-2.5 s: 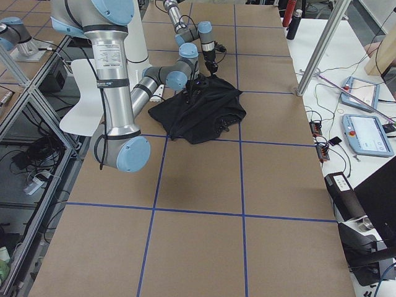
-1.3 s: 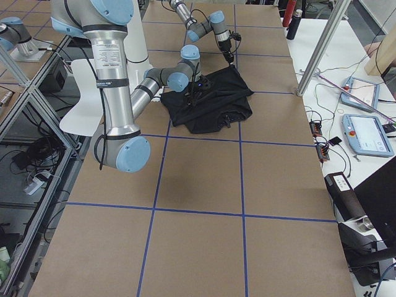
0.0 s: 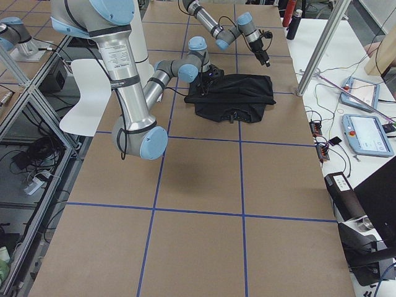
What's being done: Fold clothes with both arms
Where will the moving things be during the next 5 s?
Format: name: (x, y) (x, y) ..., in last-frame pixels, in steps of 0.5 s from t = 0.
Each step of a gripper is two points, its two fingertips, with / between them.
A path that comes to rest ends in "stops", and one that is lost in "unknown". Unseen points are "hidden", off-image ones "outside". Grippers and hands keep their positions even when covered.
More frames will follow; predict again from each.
robot's left gripper: (264, 66)/(269, 67) (251, 56)/(256, 57) (246, 47)/(250, 48) (242, 44)/(246, 46) (239, 42)/(243, 44) stops
robot's right gripper: (214, 86)/(205, 96) (208, 83)/(201, 93) (195, 88)/(197, 95) (187, 91)/(192, 97) (184, 96)/(189, 100) (186, 96)/(190, 100) (188, 98)/(189, 99) (195, 98)/(196, 98) (194, 108)/(194, 108) (188, 112)/(188, 112) (189, 108)/(190, 110)

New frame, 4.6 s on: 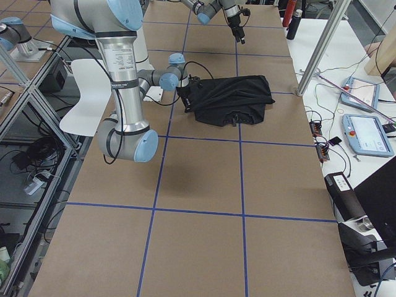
robot's left gripper: (239, 43)/(243, 44) (239, 43)/(243, 45) (239, 44)/(243, 46) (239, 45)/(243, 47) (239, 45)/(243, 47) (239, 45)/(243, 47) (239, 45)/(243, 47) (239, 45)/(243, 47) (239, 45)/(243, 47) (236, 46)/(242, 46) (216, 57)/(224, 55)
robot's right gripper: (187, 111)/(187, 111) (190, 107)/(191, 110) (196, 107)/(195, 111) (200, 107)/(195, 115) (202, 110)/(196, 118) (202, 113)/(197, 121) (203, 114)/(199, 120) (202, 115)/(199, 120) (201, 116)/(201, 117) (200, 113)/(200, 113) (199, 112)/(199, 112)

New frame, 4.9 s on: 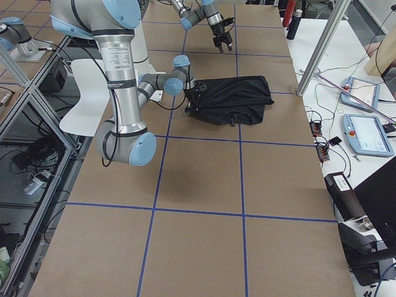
black T-shirt: (230, 100) (230, 100) (230, 100) (230, 100) (229, 99) (228, 99) (228, 98) (234, 98) (239, 97) (242, 96) (245, 95)
robot's left gripper: (220, 55)/(228, 53) (197, 69)/(206, 68) (189, 78)/(197, 79) (188, 82)/(195, 82) (188, 82)/(193, 83) (189, 82)/(189, 82) (189, 74)/(189, 74) (209, 59)/(209, 59) (237, 58)/(237, 58) (261, 65)/(262, 65) (264, 59)/(272, 57)
robot's right gripper: (199, 112)/(199, 112) (199, 112)/(199, 112) (199, 111)/(199, 112) (199, 111)/(199, 111) (199, 111)/(199, 111) (199, 111)/(199, 111) (197, 107)/(197, 107) (206, 100)/(206, 100) (227, 102)/(227, 102) (249, 109)/(248, 110) (260, 104)/(256, 113)

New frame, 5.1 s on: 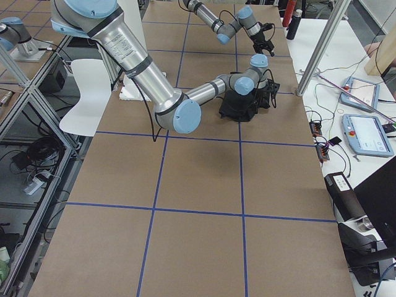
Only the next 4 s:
robot's left gripper: (264, 58)/(273, 56) (257, 45)/(262, 45) (248, 21)/(246, 25) outside/(231, 5) outside outside outside stops
robot's right gripper: (261, 103)/(256, 113) (257, 103)/(252, 115) (254, 121)/(255, 134) (248, 147)/(250, 164) (230, 168)/(233, 187) (222, 168)/(225, 188) stops

